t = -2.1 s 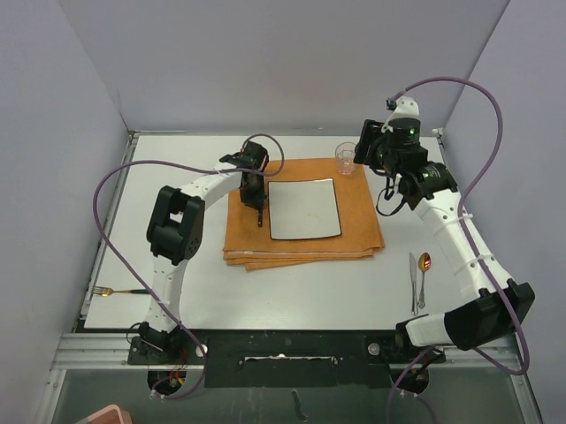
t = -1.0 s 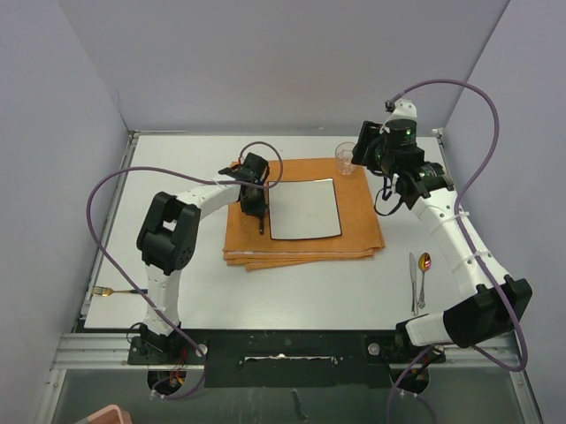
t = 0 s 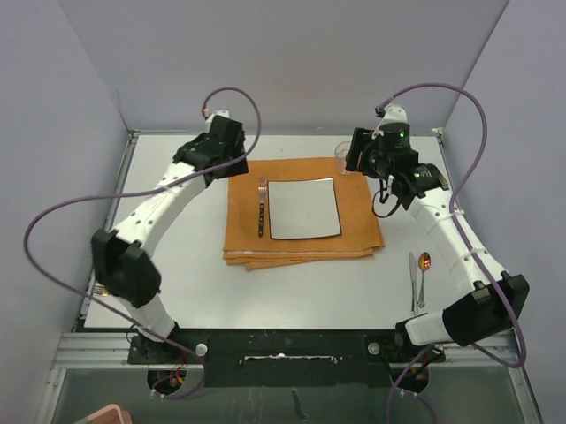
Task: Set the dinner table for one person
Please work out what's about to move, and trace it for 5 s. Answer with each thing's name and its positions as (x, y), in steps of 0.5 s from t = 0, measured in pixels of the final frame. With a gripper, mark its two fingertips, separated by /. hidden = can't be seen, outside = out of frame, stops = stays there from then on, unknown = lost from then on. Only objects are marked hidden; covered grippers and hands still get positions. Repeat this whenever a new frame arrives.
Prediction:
gold fork with dark handle: (126, 291) (126, 291) (126, 291) (126, 291) (126, 291) (126, 291) (126, 287) (131, 280) (153, 239) (191, 206) (241, 201)
robot's left gripper: (221, 172)/(240, 168) (147, 246)/(162, 229) (129, 288)/(135, 268) (129, 303)/(133, 283) (127, 303)/(130, 287) (124, 304)/(126, 288) (120, 290)/(121, 288) (127, 283)/(128, 281) (149, 237)/(150, 236) (198, 195)/(200, 194) (241, 196)/(243, 196)
robot's right gripper: (348, 158)/(371, 160) (314, 172)/(333, 169) (292, 189)/(310, 183) (294, 193)/(312, 187) (292, 197)/(309, 190) (288, 198)/(305, 192) (288, 198)/(303, 192) (290, 195)/(305, 189) (293, 195)/(309, 189) (308, 187)/(324, 183) (324, 185)/(342, 183)

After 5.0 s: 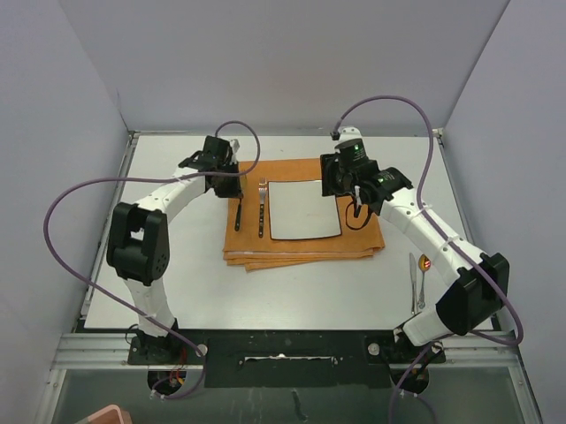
gold fork with dark handle: (241, 201) (260, 206) (251, 206) (252, 208) (253, 210) (253, 210) (253, 210) (254, 210) (254, 210) (245, 210) (225, 199)
robot's left gripper: (241, 196)/(242, 196) (263, 206)/(264, 206) (252, 197)/(253, 196) (247, 206)/(253, 200) (241, 200)/(250, 197) (250, 221)/(255, 220) (247, 228)/(251, 226) (248, 222)/(255, 221) (252, 226)/(258, 224) (248, 225)/(251, 224) (215, 209)/(218, 210)
robot's right gripper: (324, 185)/(341, 183) (330, 183)/(348, 182) (335, 182)/(352, 180) stops

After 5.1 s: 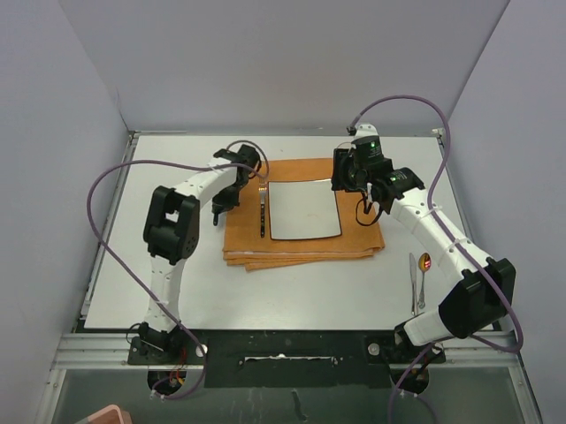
gold fork with dark handle: (220, 197) (231, 207) (219, 191) (237, 203) (241, 215) (241, 215) (245, 215) (251, 215) stops
robot's left gripper: (215, 212)/(218, 212) (224, 221)/(227, 222) (215, 206)/(218, 206) (234, 216)/(237, 217) (236, 228)/(239, 228) (237, 228)/(240, 229) (246, 229)/(253, 230) (254, 226)/(261, 226) (186, 209)/(199, 203) (169, 220)/(184, 214) (165, 227)/(180, 220)
robot's right gripper: (334, 179)/(351, 179) (334, 180)/(351, 179) (333, 180)/(350, 179) (334, 181)/(351, 180) (339, 182)/(356, 181) (338, 182)/(355, 182) (334, 182)/(351, 182) (330, 184)/(347, 183) (322, 194)/(340, 192) (267, 227)/(281, 219) (255, 241)/(265, 234)

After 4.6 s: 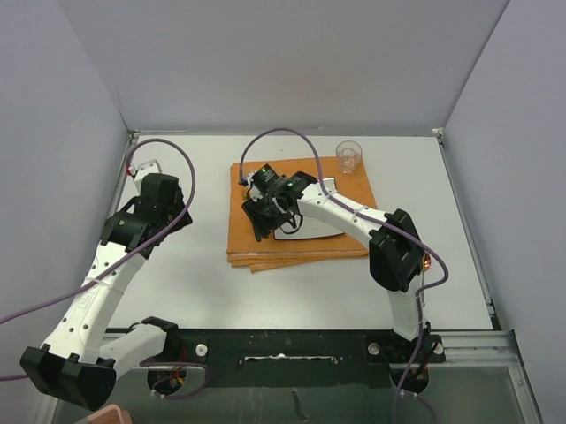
gold fork with dark handle: (251, 215) (251, 215) (251, 215) (250, 214) (250, 213) (249, 213) (250, 205) (252, 184) (255, 172) (265, 168) (265, 169)
robot's left gripper: (168, 222)/(183, 216) (165, 228)/(180, 222) (165, 231)/(180, 224) (165, 231)/(180, 224) (166, 229)/(182, 223) (167, 229)/(182, 222) (167, 229)/(183, 222) (169, 230)/(184, 224) (212, 211)/(224, 207) (235, 193)/(237, 190) (242, 169)/(240, 168)
robot's right gripper: (261, 234)/(274, 226) (254, 242)/(264, 234) (250, 244)/(259, 237) (248, 241)/(258, 234) (252, 235)/(262, 228) (250, 234)/(260, 228) (253, 235)/(255, 233) (245, 237)/(249, 235) (257, 193)/(260, 193) (274, 185)/(277, 186) (276, 198)/(278, 198)

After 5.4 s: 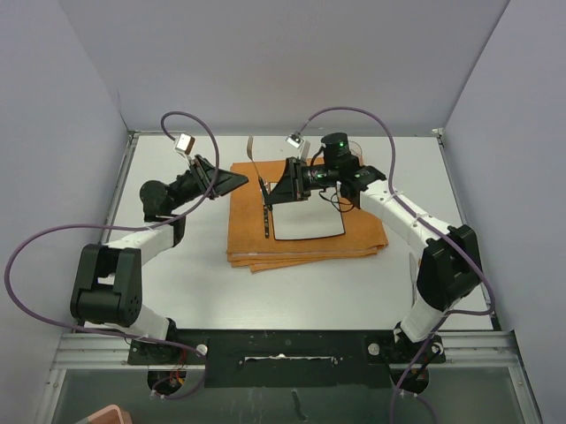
gold fork with dark handle: (258, 173) (253, 170) (251, 169) (248, 173) (244, 174) (243, 170) (243, 170) (242, 174) (237, 188) (243, 199) (250, 197)
robot's left gripper: (248, 178)/(246, 177) (252, 184)/(251, 183) (253, 185)/(252, 184) (253, 179)/(252, 178) (253, 178)/(252, 178) (252, 177)/(252, 177) (252, 178)/(252, 177) (249, 184)/(250, 183) (239, 201)/(242, 201) (237, 213)/(241, 213) (253, 197)/(256, 197)
robot's right gripper: (266, 201)/(269, 200) (262, 197)/(264, 197) (258, 200)/(260, 199) (255, 204)/(257, 204) (252, 203)/(254, 202) (252, 199)/(254, 199) (250, 195)/(256, 194) (290, 168)/(303, 169) (307, 162)/(322, 160) (311, 167)/(327, 165) (314, 166)/(330, 164)

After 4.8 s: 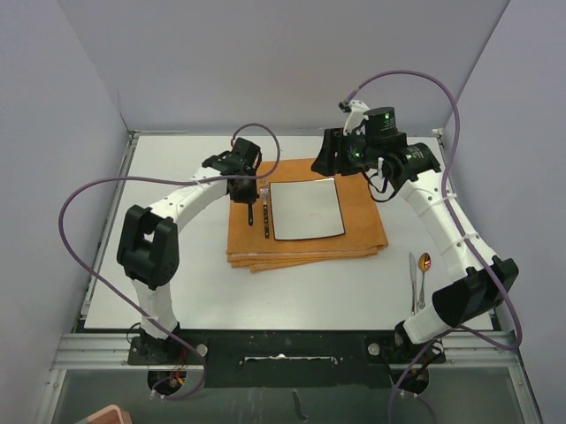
gold fork with dark handle: (249, 195) (252, 199) (254, 205) (255, 206) (255, 206) (255, 206) (255, 206) (255, 207) (255, 207) (255, 207) (246, 205)
robot's left gripper: (249, 202)/(252, 202) (252, 204)/(255, 203) (253, 211)/(256, 210) (253, 212)/(257, 212) (253, 212)/(257, 212) (251, 212)/(262, 211) (241, 208)/(253, 207) (231, 204)/(233, 204) (240, 239)/(242, 238) (238, 239)/(240, 238) (219, 236)/(221, 235)
robot's right gripper: (313, 167)/(329, 165) (315, 166)/(331, 163) (315, 166)/(331, 163) (313, 167)/(329, 165) (313, 166)/(329, 164) (312, 166)/(328, 164) (312, 166)/(328, 164) (313, 168)/(328, 166) (316, 167)/(331, 165) (321, 166)/(338, 164) (326, 164)/(344, 164)

